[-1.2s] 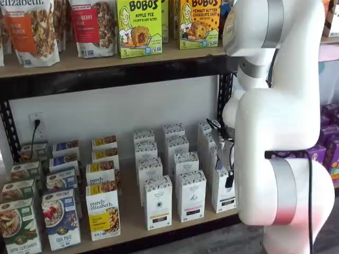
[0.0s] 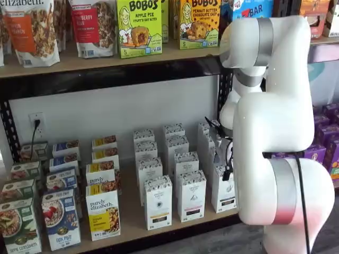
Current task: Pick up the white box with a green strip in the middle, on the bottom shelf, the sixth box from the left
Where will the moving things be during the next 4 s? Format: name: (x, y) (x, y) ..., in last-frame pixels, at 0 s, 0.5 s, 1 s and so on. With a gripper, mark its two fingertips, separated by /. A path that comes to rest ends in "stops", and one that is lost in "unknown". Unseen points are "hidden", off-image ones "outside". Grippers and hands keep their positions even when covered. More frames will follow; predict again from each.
white box with green strip: (225, 189) (225, 189) (225, 189) (225, 189) (225, 189) (225, 190) (226, 193) (229, 198) (231, 203)
robot gripper: (225, 180)/(245, 177) (225, 182)/(244, 178) (225, 184)/(244, 181) (226, 187)/(244, 184) (227, 189)/(242, 186) (226, 189)/(240, 186) (226, 191)/(240, 188) (229, 196)/(243, 193) (231, 201)/(245, 198)

